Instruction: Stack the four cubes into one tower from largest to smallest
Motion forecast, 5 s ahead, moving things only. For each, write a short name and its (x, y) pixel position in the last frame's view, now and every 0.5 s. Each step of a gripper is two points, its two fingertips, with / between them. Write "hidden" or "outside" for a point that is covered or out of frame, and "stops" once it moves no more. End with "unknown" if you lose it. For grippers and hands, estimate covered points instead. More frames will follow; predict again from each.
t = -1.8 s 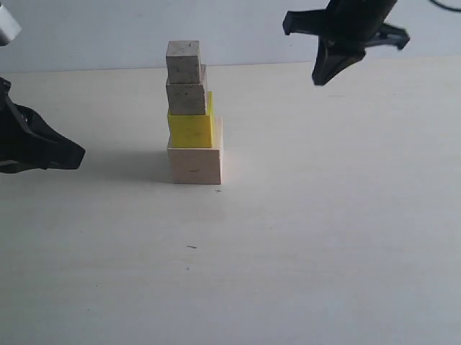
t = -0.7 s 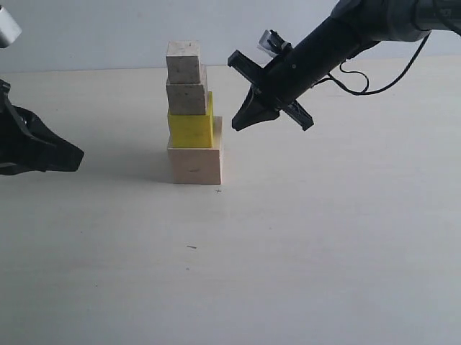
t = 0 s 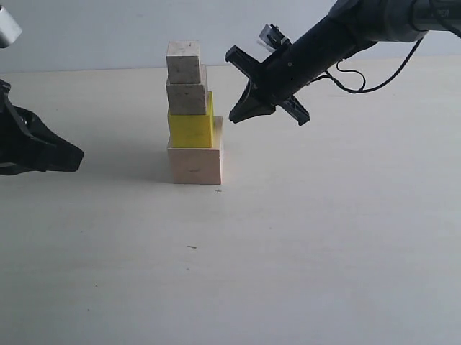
robot's left gripper: (81, 161)/(81, 161) (81, 161)/(81, 161) (81, 161)/(81, 161) (81, 161)/(81, 161) (81, 161)/(81, 161) (81, 161)/(81, 161) (81, 161)/(81, 161) (80, 160)/(80, 160) (69, 139)/(70, 139) outside outside
robot's right gripper: (232, 119)/(232, 119) (223, 120)/(224, 121) (230, 124)/(231, 124) (228, 130)/(228, 130) (226, 127)/(226, 127) (223, 124)/(223, 124) (222, 124)/(222, 124) (282, 54)/(282, 54) (345, 1)/(345, 1) outside outside

